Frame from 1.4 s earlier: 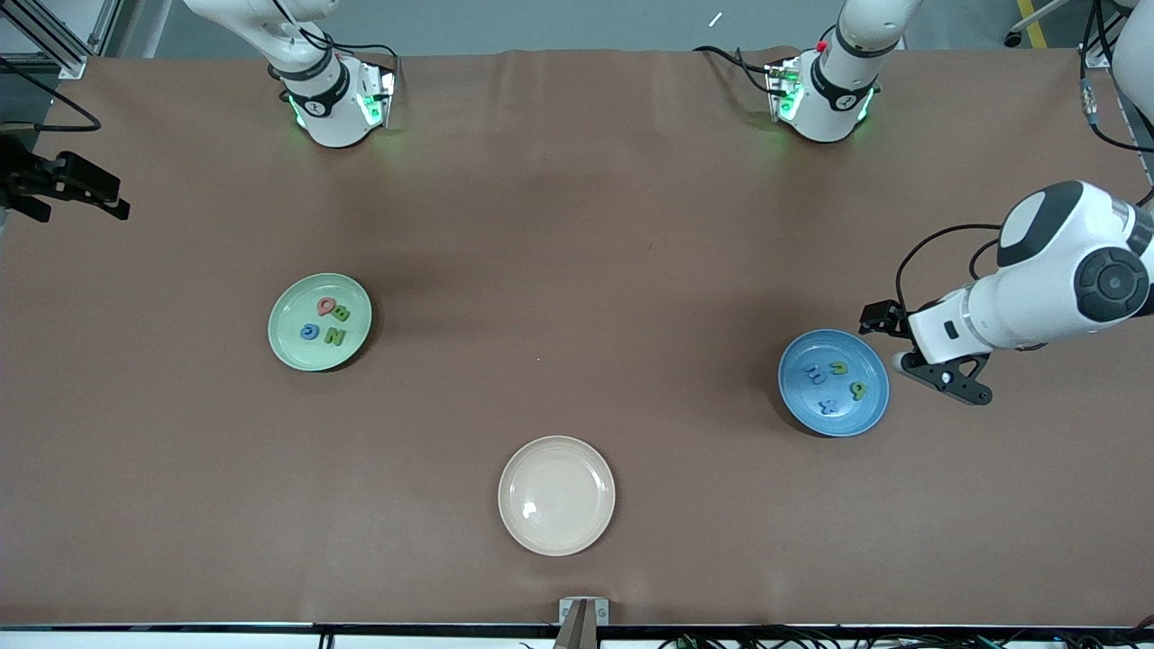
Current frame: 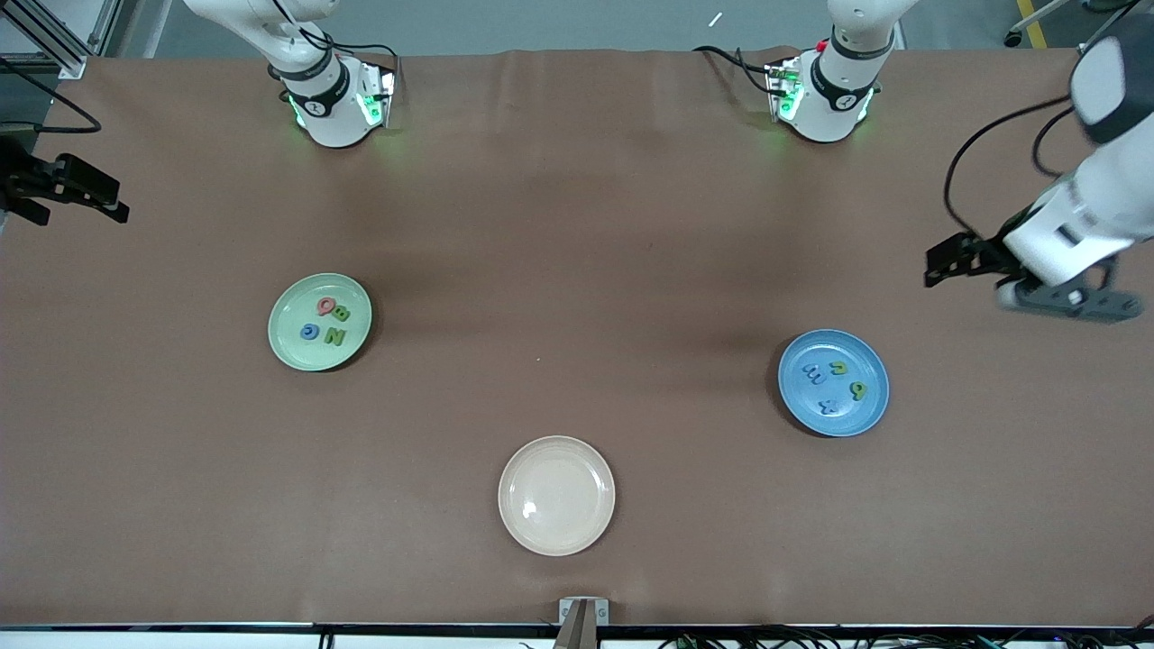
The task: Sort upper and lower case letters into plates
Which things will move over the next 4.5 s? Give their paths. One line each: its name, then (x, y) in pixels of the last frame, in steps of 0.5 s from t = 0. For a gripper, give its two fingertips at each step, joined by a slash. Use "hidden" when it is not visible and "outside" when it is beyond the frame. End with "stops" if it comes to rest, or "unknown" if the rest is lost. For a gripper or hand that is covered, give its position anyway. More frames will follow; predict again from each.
robot's left gripper: (924, 285)/(989, 293) (986, 269)/(1066, 276) (1016, 290)/(1094, 293) (1005, 292)/(1085, 294) (1008, 293)/(1088, 294) (1013, 292)/(1093, 293) (1003, 290)/(1084, 292) (1020, 288)/(1101, 288) stops

